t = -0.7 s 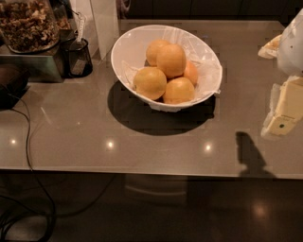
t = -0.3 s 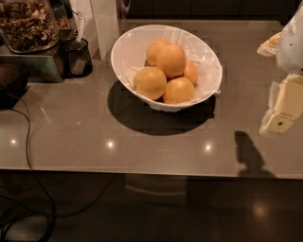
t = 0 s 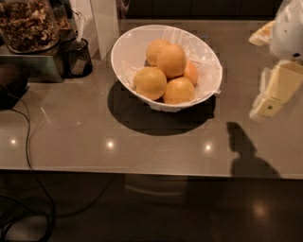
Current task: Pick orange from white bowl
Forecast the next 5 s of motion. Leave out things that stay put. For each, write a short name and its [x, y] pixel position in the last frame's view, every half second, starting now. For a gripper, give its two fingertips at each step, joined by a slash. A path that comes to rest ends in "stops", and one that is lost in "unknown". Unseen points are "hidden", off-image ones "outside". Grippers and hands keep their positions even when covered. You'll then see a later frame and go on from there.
robot gripper: [254, 117]/[250, 41] [224, 91]/[220, 28] [214, 79]/[210, 21] [202, 81]/[196, 29] [191, 81]/[184, 33] [183, 81]/[176, 37] [178, 85]/[171, 42] [176, 83]/[170, 42] [174, 81]/[169, 43] [173, 78]/[168, 42] [175, 71]/[167, 38]

